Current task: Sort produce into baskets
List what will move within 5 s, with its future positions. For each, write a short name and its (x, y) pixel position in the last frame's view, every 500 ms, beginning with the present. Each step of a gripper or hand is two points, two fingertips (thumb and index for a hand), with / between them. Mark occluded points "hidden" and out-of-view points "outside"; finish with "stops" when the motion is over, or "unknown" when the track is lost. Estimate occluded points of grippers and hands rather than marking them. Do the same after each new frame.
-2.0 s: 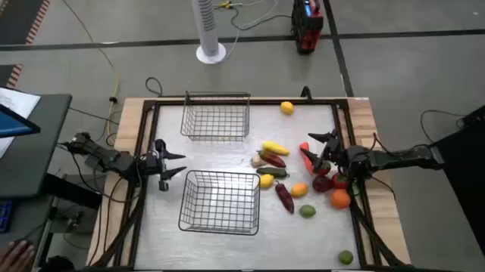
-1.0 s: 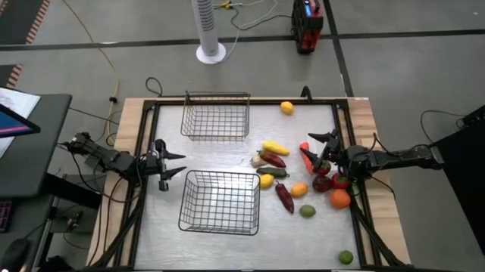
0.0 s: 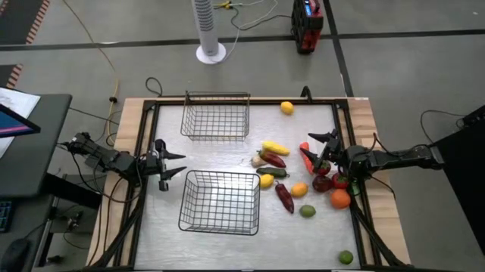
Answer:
robot's left gripper: (186, 158)/(187, 167) (186, 158)/(187, 167) (185, 157)/(186, 167) (180, 158)/(178, 167) (178, 143)/(178, 150) (178, 129)/(182, 135) (218, 132)/(221, 140) (252, 149)/(253, 157) (264, 152)/(265, 160) (260, 141)/(260, 149) (260, 147)/(257, 155)
robot's right gripper: (300, 148)/(308, 134) (300, 148)/(308, 134) (300, 148)/(308, 134) (300, 148)/(308, 134) (299, 156)/(304, 140) (299, 153)/(303, 139) (297, 161)/(298, 149) (297, 160)/(299, 147) (295, 159)/(298, 147) (295, 165)/(297, 152) (291, 163)/(295, 150)

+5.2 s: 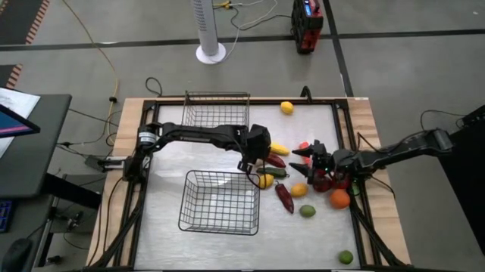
dark red chili pepper: (272, 159) (272, 159) (274, 160) (277, 161) (277, 161) (277, 159) (277, 157) (276, 146) (265, 125) (235, 123) hidden
garlic bulb: (258, 162) hidden hidden hidden hidden hidden (246, 161) stops
robot's left gripper: (262, 147)/(259, 155) (264, 147)/(259, 153) (260, 149)/(255, 154) (261, 148)/(256, 154) (264, 152)/(259, 158) (265, 152)/(262, 155) (263, 152)/(263, 152) (265, 143)/(265, 143) (247, 120)/(247, 120) (217, 111)/(217, 112) (227, 114)/(226, 124)

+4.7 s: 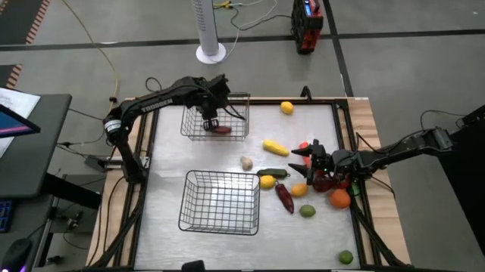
dark red chili pepper: (219, 129) hidden hidden hidden hidden hidden hidden hidden (202, 124) stops
garlic bulb: (246, 163) (246, 163) (246, 163) (246, 163) hidden hidden hidden hidden (243, 122) (229, 117) (225, 126)
robot's left gripper: (212, 109)/(213, 114) (241, 130)/(236, 139) (249, 149)/(242, 156) (249, 159)/(242, 165) (252, 161)/(244, 166) (253, 161)/(241, 168) (250, 161)/(245, 165) (257, 140)/(252, 145) (250, 122)/(248, 130) (227, 108)/(226, 117) (233, 112)/(232, 124)

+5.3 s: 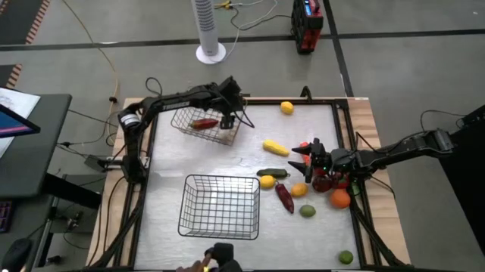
hand on the left: (207, 270)/(209, 255) (202, 266)/(206, 242) (200, 263)/(206, 238) (201, 265)/(209, 240) (204, 263)/(210, 236) (206, 267)/(210, 243) outside outside outside outside outside
robot's left gripper: (235, 105)/(235, 117) (233, 91)/(235, 102) (232, 81)/(234, 93) (236, 81)/(238, 94) (231, 85)/(232, 97) (236, 85)/(235, 97) (242, 101)/(243, 114) (249, 118)/(249, 131) (248, 133)/(248, 146) (252, 141)/(251, 155) (251, 146)/(251, 159)
robot's right gripper: (288, 161)/(292, 149) (288, 161)/(292, 149) (288, 161)/(292, 149) (288, 162)/(292, 149) (288, 162)/(292, 149) (288, 162)/(292, 149) (288, 155)/(293, 142) (276, 152)/(282, 139) (295, 163)/(300, 149) (317, 171)/(325, 155) (321, 175)/(329, 160)

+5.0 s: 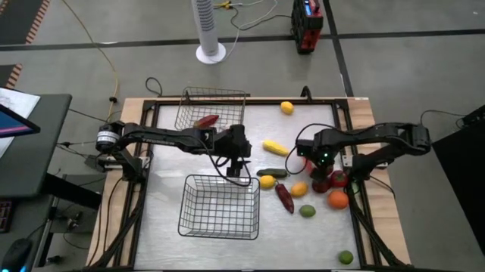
red apple: (322, 167) (318, 167) hidden (276, 156) (249, 173) (223, 191) (202, 205) (202, 203) stops
robot's left gripper: (251, 146)/(251, 159) (244, 138)/(244, 152) (226, 126)/(228, 141) (219, 124)/(221, 139) stops
robot's right gripper: (321, 175)/(329, 160) (318, 173)/(324, 159) (306, 163)/(310, 148) (274, 164)/(276, 147) (252, 193)/(249, 175) (253, 199)/(249, 178) (267, 164)/(270, 145) (271, 145)/(279, 130) (270, 150)/(274, 138) stops

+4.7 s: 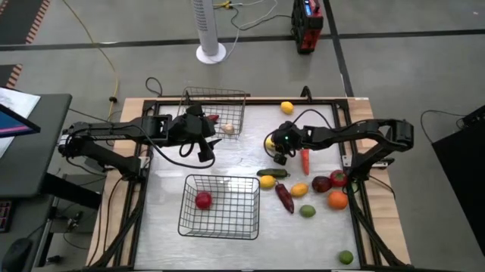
yellow corn cob: (278, 146) (278, 145) (280, 143) (274, 152) (260, 174) (252, 181) (242, 167) (232, 139) (222, 110) (228, 116) (227, 115)
robot's left gripper: (218, 124)/(221, 138) (218, 124)/(221, 138) (218, 124)/(221, 138) (218, 124)/(221, 138) (218, 124)/(222, 138) (218, 123)/(222, 137) (218, 123)/(222, 137) (219, 112)/(224, 127) (205, 95)/(211, 108) (213, 104)/(218, 118) (237, 116)/(240, 131)
robot's right gripper: (272, 146)/(273, 142) (272, 149)/(275, 139) (273, 147)/(276, 141) (267, 151)/(269, 144) (258, 177)/(256, 167) (246, 187)/(244, 176) (242, 173)/(243, 164) (230, 127)/(232, 116) (224, 103)/(227, 95) (246, 122)/(248, 111) (273, 140)/(277, 131)

